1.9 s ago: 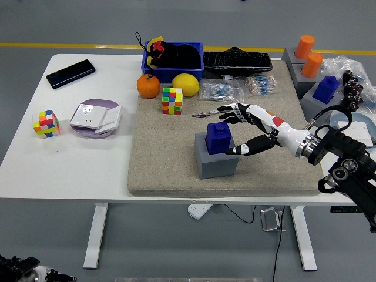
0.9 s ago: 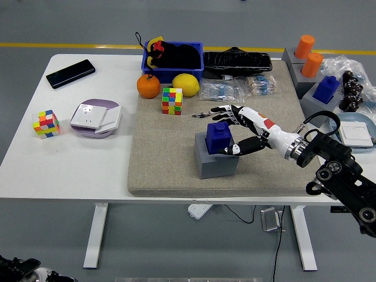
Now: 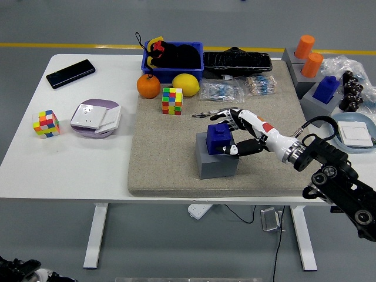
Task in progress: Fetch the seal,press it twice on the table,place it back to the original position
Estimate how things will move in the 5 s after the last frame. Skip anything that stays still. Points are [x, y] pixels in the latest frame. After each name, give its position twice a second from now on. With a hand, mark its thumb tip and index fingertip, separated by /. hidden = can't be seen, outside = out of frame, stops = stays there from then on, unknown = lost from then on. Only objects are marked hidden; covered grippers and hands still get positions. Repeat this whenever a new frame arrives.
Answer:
blue block seal: [219, 140] [219, 131] [261, 107] [283, 126] [281, 138] [261, 122] [239, 118] [223, 129] [218, 133] [218, 135] [219, 137]
right robot hand: [216, 149]/[210, 118] [216, 139]/[210, 113] [258, 116]/[258, 88] [280, 133]/[281, 109] [277, 145]/[279, 121] [258, 131]/[257, 105] [237, 128]/[234, 102] [221, 138]/[216, 112] [217, 141]/[211, 115] [216, 143]/[211, 117] [216, 144]/[211, 119]

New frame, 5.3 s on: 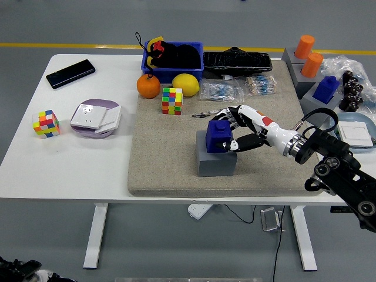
right robot hand: [216, 145]/[211, 120] [216, 146]/[210, 122] [214, 149]/[208, 122] [215, 148]/[208, 117] [229, 134]/[225, 98] [248, 119]/[250, 78] outside outside outside outside outside

